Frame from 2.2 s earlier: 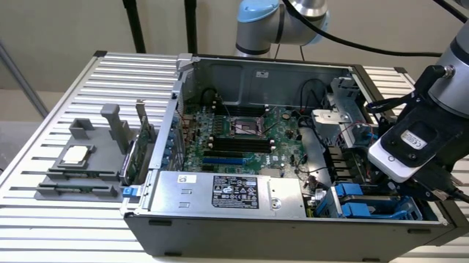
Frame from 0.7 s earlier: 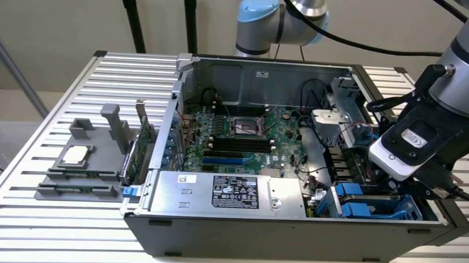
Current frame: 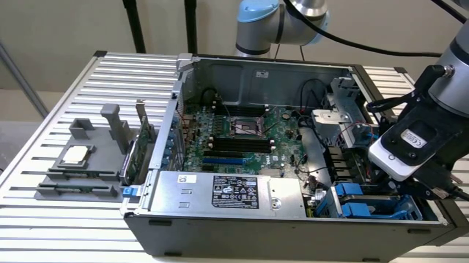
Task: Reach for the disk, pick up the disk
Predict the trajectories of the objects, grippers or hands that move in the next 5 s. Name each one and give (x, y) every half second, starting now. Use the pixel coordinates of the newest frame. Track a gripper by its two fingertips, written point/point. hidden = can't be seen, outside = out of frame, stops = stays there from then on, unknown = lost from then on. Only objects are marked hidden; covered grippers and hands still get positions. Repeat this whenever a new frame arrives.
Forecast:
gripper: (385, 188)/(382, 183) (384, 188)/(382, 184) (384, 189)/(382, 184) (384, 190)/(381, 185) (384, 190)/(381, 185) (386, 193)/(380, 180) (392, 188)/(385, 175) (400, 181)/(392, 168) (406, 175)/(398, 161) (400, 173)/(393, 159) (385, 173)/(378, 159)

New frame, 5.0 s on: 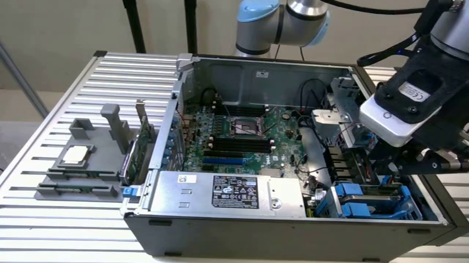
gripper: (385, 173)/(378, 159) (370, 166)/(364, 153) (365, 156)/(359, 143) (369, 151)/(363, 139) (377, 152)/(370, 140) (378, 154)/(372, 142) (380, 157)/(373, 145) (382, 162)/(375, 150) (382, 166)/(376, 154) stops

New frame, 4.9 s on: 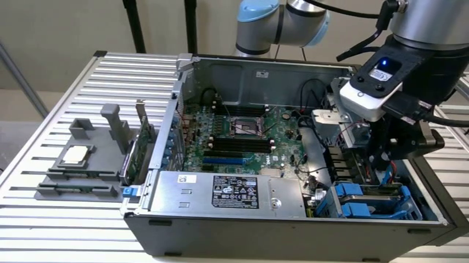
gripper: (380, 166)/(373, 154) (382, 170)/(375, 159) (381, 170)/(374, 160) (379, 167)/(375, 161) (378, 165)/(376, 162) (383, 167)/(380, 164) (385, 173)/(383, 170) (384, 176)/(381, 172) (381, 176)/(379, 173) (381, 181)/(379, 177) (380, 185)/(378, 181)

